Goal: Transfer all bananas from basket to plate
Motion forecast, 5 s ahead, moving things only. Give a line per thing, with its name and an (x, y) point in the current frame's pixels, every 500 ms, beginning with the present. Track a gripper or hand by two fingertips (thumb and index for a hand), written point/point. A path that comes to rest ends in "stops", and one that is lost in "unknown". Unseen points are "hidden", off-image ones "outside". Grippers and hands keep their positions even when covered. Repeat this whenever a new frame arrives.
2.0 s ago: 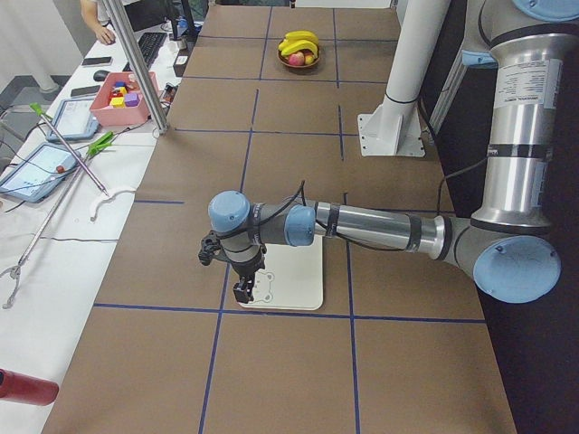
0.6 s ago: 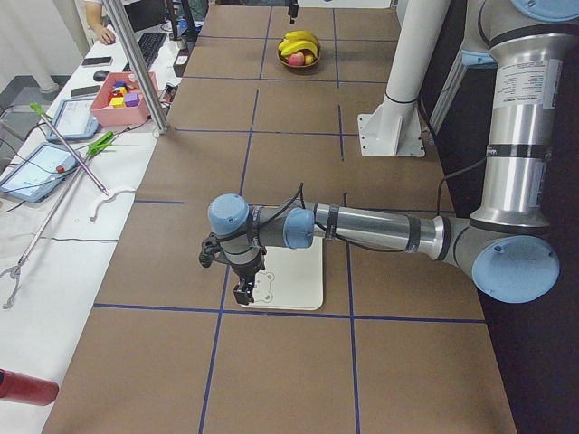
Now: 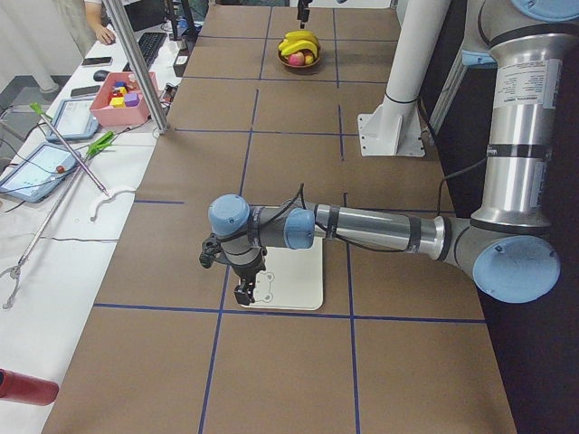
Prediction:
yellow banana: (302, 37) (302, 37) (302, 34) (301, 30) (300, 25) (291, 28) (274, 38) (258, 48) (255, 67) (256, 86) (261, 103)
hand (white sleeve) on the left: outside (42, 20)/(40, 26) outside outside outside outside outside outside outside (30, 88)/(28, 94) (42, 76)/(39, 82)
hand (white sleeve) on the right: outside outside outside outside outside (54, 49)/(59, 53) (46, 53)/(51, 57) (38, 57)/(43, 60) (40, 55)/(45, 58) (45, 52)/(51, 55) (56, 48)/(61, 52)
robot's left gripper: (251, 300)/(262, 271) (252, 301)/(262, 271) (252, 301)/(262, 272) (252, 302)/(263, 273) (252, 301)/(262, 272) (249, 294)/(260, 266) (227, 271)/(243, 246) (221, 240)/(235, 217) (233, 196)/(240, 174) (242, 148)/(244, 126) (244, 122)/(242, 99)
robot's right gripper: (302, 27)/(299, 19) (306, 33)/(303, 24) (308, 38)/(305, 29) (308, 38)/(306, 34) (307, 33)/(305, 29) (296, 16)/(294, 12) (277, 21)/(275, 17) (262, 47)/(261, 44) (257, 70)/(256, 68) (259, 86)/(259, 85) (263, 101)/(263, 100)

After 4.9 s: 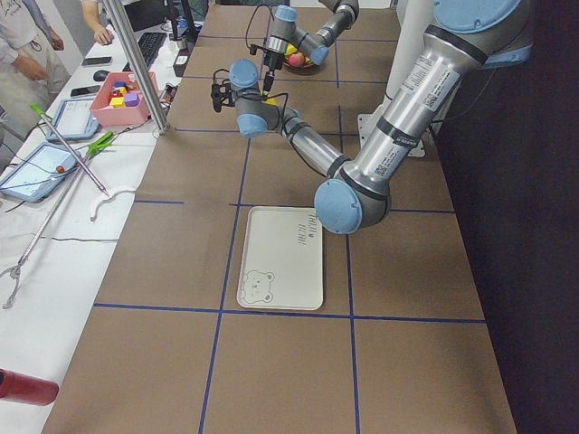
yellow banana: (261, 102) (262, 106) (262, 107) (262, 107) (262, 107) (258, 117) (249, 155) (245, 210) (261, 265) (267, 291) (268, 290)
hand (white sleeve) on the left: (46, 72)/(43, 79) (19, 94)/(17, 100) (20, 99)/(18, 106) (49, 83)/(46, 90) (85, 63)/(82, 71) (110, 82)/(106, 90) (117, 81)/(117, 86) (118, 72)/(123, 73) (125, 71)/(131, 74) stops
robot's left gripper: (245, 124)/(243, 101) (247, 111)/(243, 89) (251, 107)/(247, 85) (252, 100)/(250, 90) (252, 100)/(250, 91) (250, 111)/(248, 104) (236, 153)/(233, 145) (235, 212)/(232, 204) (252, 268)/(247, 260) (255, 297)/(249, 287) (246, 283)/(235, 257)
robot's right gripper: (262, 100)/(262, 99) (266, 105)/(266, 104) (267, 105)/(266, 104) (266, 105)/(266, 104) (267, 104)/(266, 103) (265, 97)/(264, 96) (257, 83)/(258, 82) (254, 76)/(255, 71) (253, 70)/(253, 62) (255, 67)/(254, 59) (266, 59)/(264, 51)

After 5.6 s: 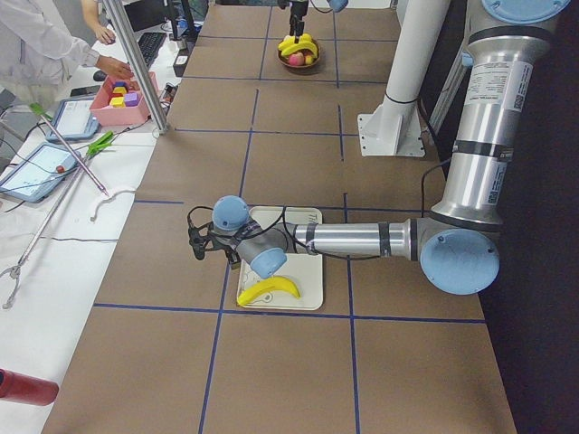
yellow banana: (300, 47) (300, 47) (300, 47) (300, 47) (300, 47) (300, 47) (300, 47) (300, 45) (295, 39) (278, 50) (261, 61)
robot's left gripper: (232, 262)/(224, 235) (232, 260)/(224, 234) (231, 260)/(223, 234) (231, 260)/(223, 234) (231, 260)/(223, 234) (231, 260)/(223, 234) (231, 260)/(223, 234) (231, 260)/(223, 234) (230, 258)/(222, 232) (231, 235)/(227, 210) (225, 195)/(226, 170)
robot's right gripper: (296, 42)/(291, 35) (306, 41)/(302, 34) (310, 49)/(306, 41) (311, 47)/(307, 39) (313, 45)/(308, 37) (311, 47)/(307, 40) (310, 49)/(306, 44) (309, 48)/(307, 45) (304, 37)/(302, 35) (282, 42)/(281, 40) (265, 60)/(265, 59)

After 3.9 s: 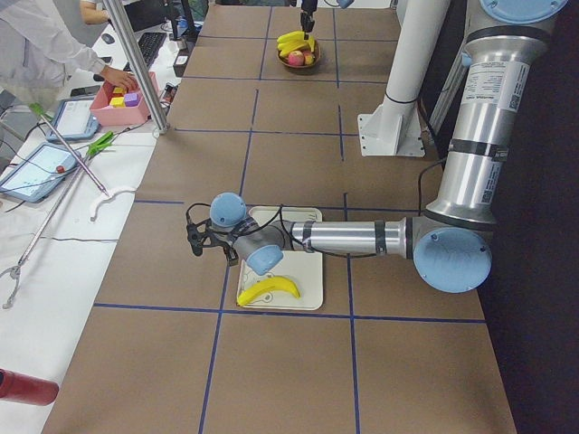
yellow banana: (297, 38) (280, 49) (263, 59) (253, 72) (251, 86) (252, 94) (256, 96) (256, 97) (257, 99) (254, 126) (248, 174)
hand (white sleeve) on the left: (128, 87)/(136, 89) (126, 80)/(134, 83) (125, 74)/(132, 78) (125, 71)/(131, 76) (126, 73)/(132, 78) (125, 73)/(132, 78) (125, 72)/(132, 76) (125, 72)/(132, 76) (125, 71)/(132, 75) (125, 73)/(133, 77) (126, 78)/(134, 81)
robot's left gripper: (230, 258)/(223, 232) (231, 240)/(227, 214) (225, 200)/(226, 175) (229, 158)/(227, 134) (241, 117)/(237, 93) (251, 101)/(246, 78) (250, 98)/(247, 83) (249, 98)/(247, 86) (247, 98)/(246, 90) (241, 118)/(239, 110) (238, 173)/(235, 165)
robot's right gripper: (306, 39)/(304, 36) (285, 40)/(284, 39) (266, 58)/(266, 57) (260, 75)/(260, 75) (256, 91)/(256, 91) (259, 100)/(259, 100) (262, 100)/(261, 100) (262, 99)/(262, 99) (262, 92)/(262, 93) (260, 79)/(260, 80) (254, 64)/(256, 62)

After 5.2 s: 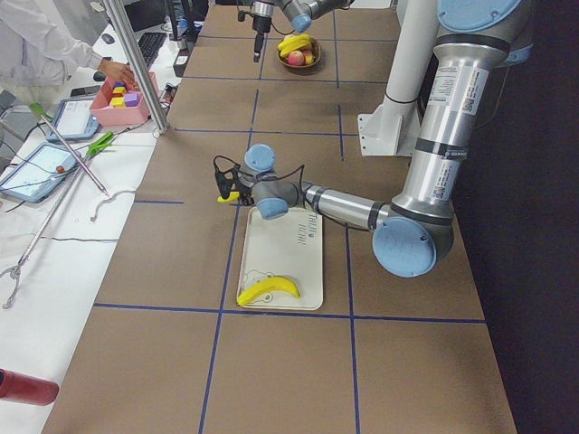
yellow banana: (245, 194) (255, 220) (265, 246) (271, 259) stops
robot's left gripper: (240, 198)/(237, 190) (254, 248)/(250, 240) (262, 267)/(258, 254) (252, 251)/(248, 225) (245, 238)/(241, 212) (243, 237)/(240, 211) stops
robot's right gripper: (255, 61)/(257, 58) (262, 50)/(262, 42) (270, 46)/(269, 37) (281, 44)/(278, 35) (291, 43)/(287, 33) (298, 48)/(291, 39) (302, 46)/(294, 37) (303, 48)/(297, 40) (306, 49)/(300, 42) (306, 47)/(302, 43) (300, 33)/(296, 28)

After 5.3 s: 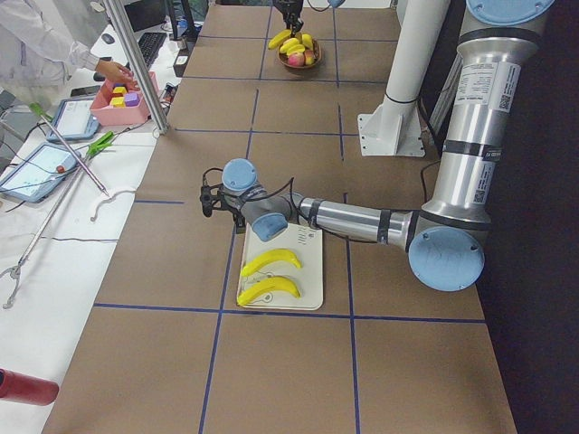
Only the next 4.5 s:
yellow banana: (285, 37) (279, 54) (273, 72) (268, 99) (265, 107) (263, 112) (263, 112) (263, 113) stops
robot's left gripper: (239, 227)/(236, 202) (236, 209)/(235, 184) (240, 173)/(238, 149) (243, 140)/(241, 116) (249, 122)/(246, 99) (255, 118)/(252, 96) (258, 119)/(255, 97) (258, 116)/(255, 102) (257, 114)/(255, 106) (252, 119)/(250, 112)
robot's right gripper: (292, 36)/(288, 32) (278, 54)/(275, 50) (278, 74)/(276, 72) (272, 100)/(271, 99) (269, 113)/(268, 112) (269, 114)/(268, 113) (269, 113)/(268, 113) (269, 112)/(268, 112) (269, 111)/(268, 111) (269, 105)/(267, 105)

